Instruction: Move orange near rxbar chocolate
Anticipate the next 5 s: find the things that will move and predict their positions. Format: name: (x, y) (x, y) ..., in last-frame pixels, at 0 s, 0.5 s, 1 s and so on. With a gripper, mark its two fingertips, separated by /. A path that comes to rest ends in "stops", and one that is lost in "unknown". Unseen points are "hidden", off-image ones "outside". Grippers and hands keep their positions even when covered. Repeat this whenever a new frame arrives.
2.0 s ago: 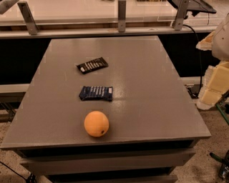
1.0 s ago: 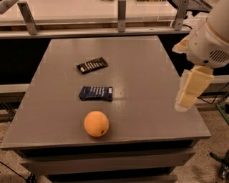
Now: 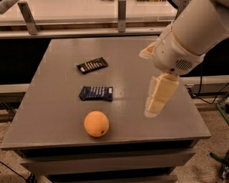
orange: (97, 124) (97, 124) (97, 124) (97, 124) (97, 124) (97, 124) (97, 124) (98, 123) (97, 123) (98, 117) (100, 105)
robot gripper with cream fingers: (150, 115)/(140, 55) (126, 125)/(114, 65) (111, 133)/(96, 74) (109, 140)/(93, 82) (110, 147)/(91, 89) (104, 148)/(90, 99) (98, 139)/(91, 113) (98, 138)/(92, 112) (98, 138)/(92, 112) (98, 132)/(93, 107) (100, 120)/(95, 94)

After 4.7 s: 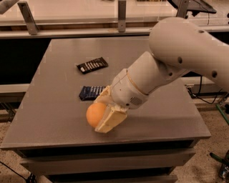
orange: (98, 115) (101, 100) (103, 84) (107, 80) (117, 67) (117, 63) (118, 64) (118, 65) (117, 65) (112, 61) (108, 61)
robot gripper with cream fingers: (99, 130)/(93, 105) (101, 115)/(96, 89) (103, 100)/(99, 73) (107, 95)/(104, 69) (117, 81)/(113, 58) (117, 76)/(113, 55) (118, 75)/(114, 56) (118, 77)/(114, 58) (116, 76)/(113, 58) (111, 72)/(108, 54) (107, 72)/(105, 54)

